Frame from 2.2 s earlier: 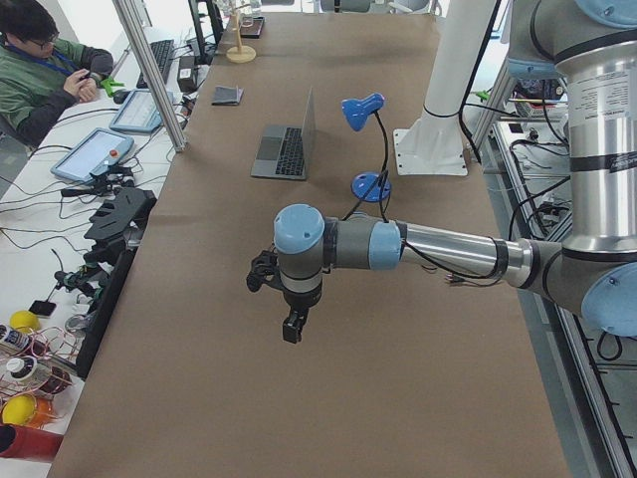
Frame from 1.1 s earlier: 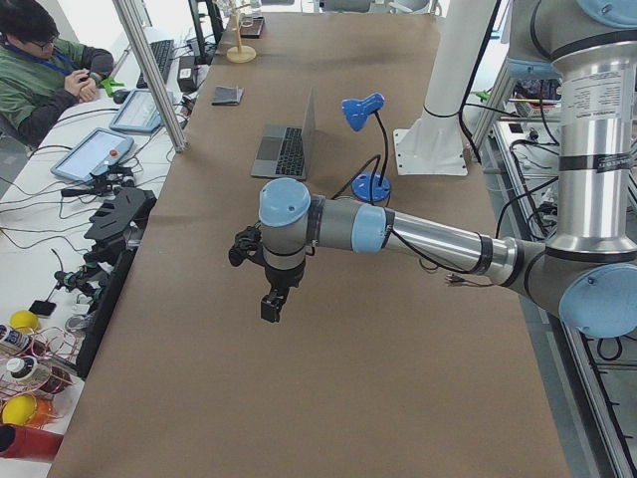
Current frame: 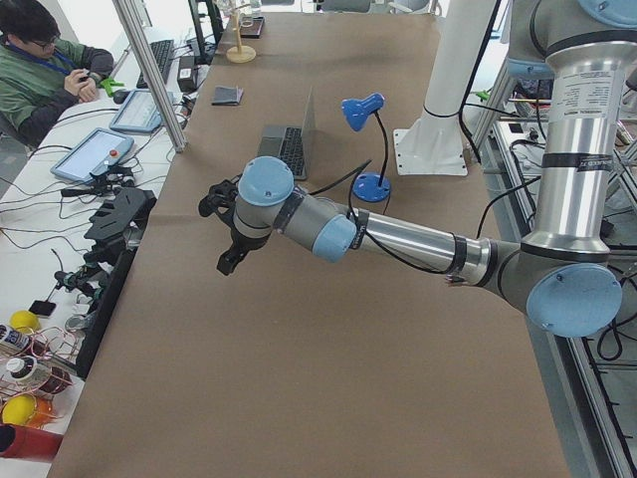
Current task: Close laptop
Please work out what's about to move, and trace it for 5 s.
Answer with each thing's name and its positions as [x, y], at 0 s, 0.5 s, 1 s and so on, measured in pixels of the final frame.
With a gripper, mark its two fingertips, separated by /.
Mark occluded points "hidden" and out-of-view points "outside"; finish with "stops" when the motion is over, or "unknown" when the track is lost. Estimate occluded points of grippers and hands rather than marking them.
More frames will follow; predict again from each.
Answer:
robot's left gripper: [230, 269]/[254, 243] [244, 243]/[267, 219] [278, 213]/[289, 195] [313, 180]/[313, 180] [321, 151]/[321, 151] [316, 134]/[316, 134] [311, 135]/[311, 135] [309, 135]/[309, 135] [304, 135]/[304, 135] [298, 136]/[298, 136] [283, 139]/[283, 139]
robot's right gripper: [320, 16]/[317, 9] [317, 30]/[316, 25] [324, 45]/[324, 44] [335, 57]/[335, 57] [336, 73]/[336, 73] [329, 85]/[329, 85] [323, 92]/[323, 92] [318, 97]/[318, 97] [312, 98]/[312, 98] [302, 99]/[302, 99] [293, 104]/[293, 104]

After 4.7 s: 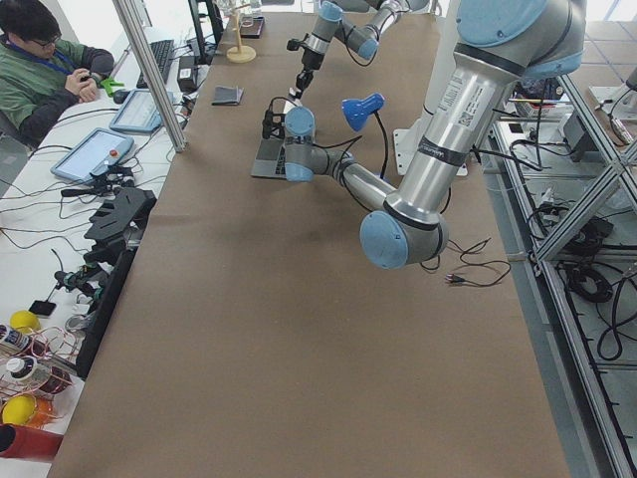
robot's left gripper: [292, 137]/[292, 137] [276, 141]/[276, 141] [259, 153]/[259, 153] [253, 164]/[253, 164] [256, 153]/[256, 153] [260, 160]/[262, 153] [245, 187]/[260, 170] [243, 252]/[261, 228] [252, 302]/[267, 272] [276, 337]/[290, 305] [279, 339]/[294, 307]
robot's right gripper: [298, 101]/[298, 101] [291, 106]/[291, 106] [286, 112]/[286, 112] [283, 121]/[283, 121] [280, 114]/[280, 114] [281, 97]/[283, 96] [296, 64]/[299, 54] [314, 27]/[312, 16] [331, 13]/[329, 4] [337, 14]/[335, 6] [338, 14]/[336, 7]

